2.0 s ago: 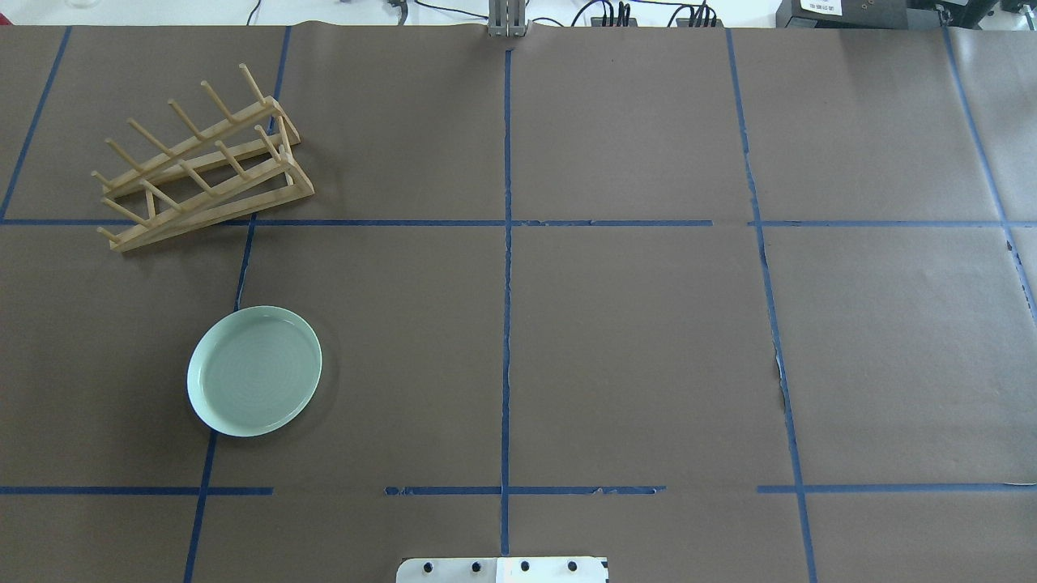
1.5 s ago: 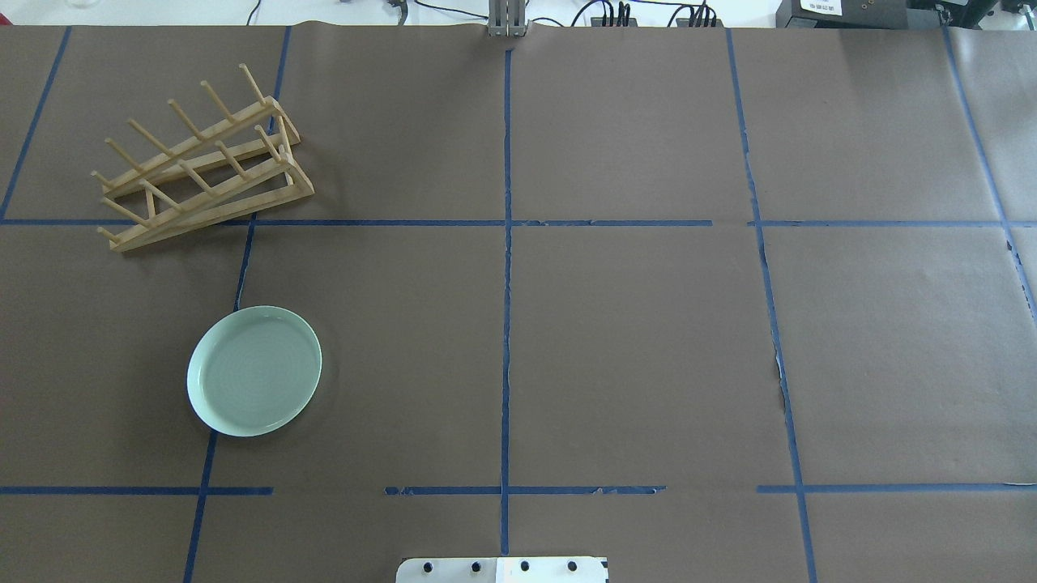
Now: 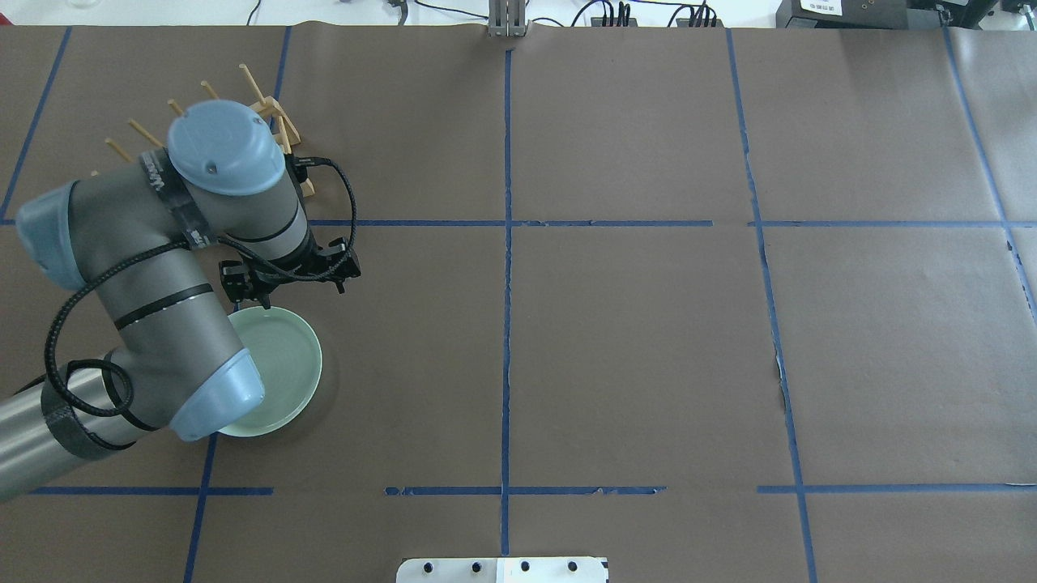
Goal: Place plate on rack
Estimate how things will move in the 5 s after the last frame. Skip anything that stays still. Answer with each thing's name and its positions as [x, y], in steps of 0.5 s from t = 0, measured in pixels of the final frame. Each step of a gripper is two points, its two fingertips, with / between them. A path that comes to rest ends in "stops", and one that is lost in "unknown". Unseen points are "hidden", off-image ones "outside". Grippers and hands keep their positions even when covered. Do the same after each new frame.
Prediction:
pale green plate: [254, 371] [254, 371] [254, 371] [254, 371] [254, 371] [258, 357] [262, 282] [176, 93] [162, 30] [163, 4] [168, 0]
robot's left gripper: [269, 300]/[337, 286] [293, 333]/[354, 321] [286, 340]/[337, 332] [292, 340]/[334, 334] [299, 341]/[336, 337] [321, 344]/[323, 343] [312, 247]/[314, 246] [211, 35]/[212, 33] outside outside outside

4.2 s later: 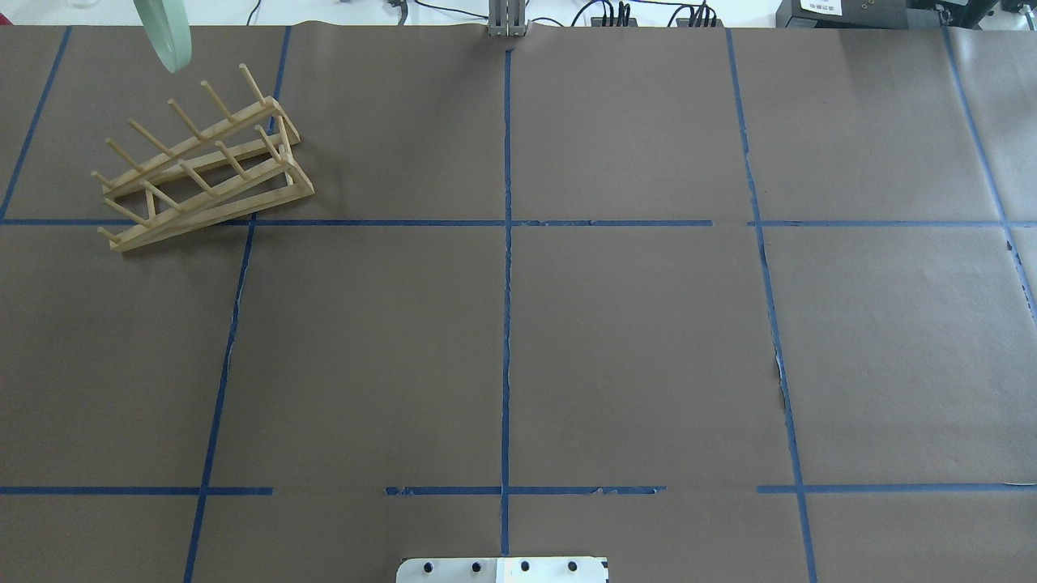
pale green plate: [159, 6] [166, 3] [177, 5] [196, 21] [200, 44] [203, 59] [207, 71] [210, 77] [215, 84] [219, 90] [223, 97]
robot's left gripper: outside outside outside outside [175, 19]/[175, 18] [178, 28]/[178, 26] [190, 43]/[190, 42] [194, 52]/[194, 51] [210, 62]/[210, 61] [210, 69]/[210, 68] [211, 72]/[211, 72]

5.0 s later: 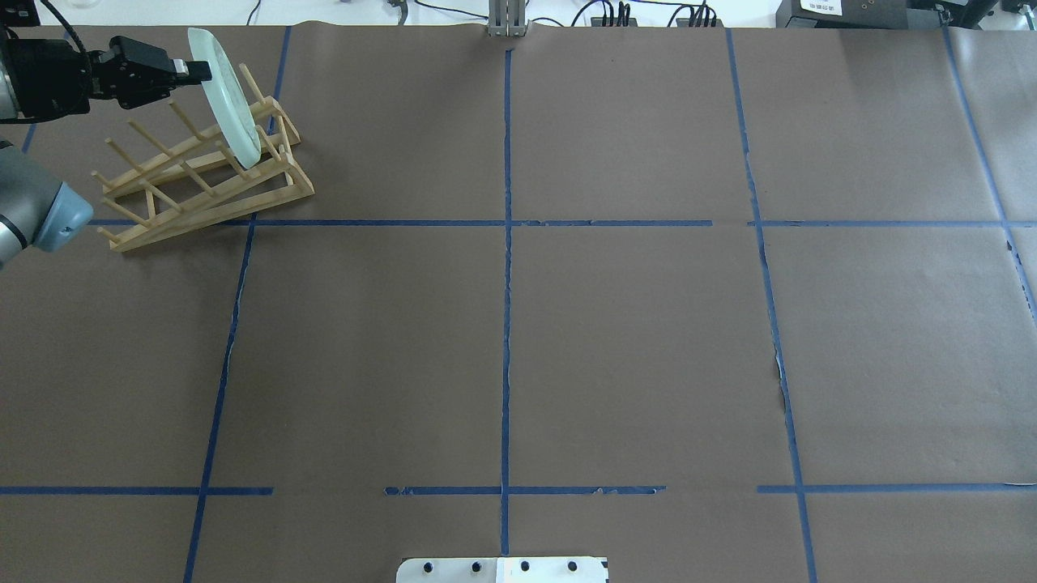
robot's left gripper: [211, 73]/[211, 72] [204, 84]/[210, 61] [195, 81]/[201, 50] [148, 72]/[160, 40] [41, 70]/[82, 58] outside outside outside outside outside outside

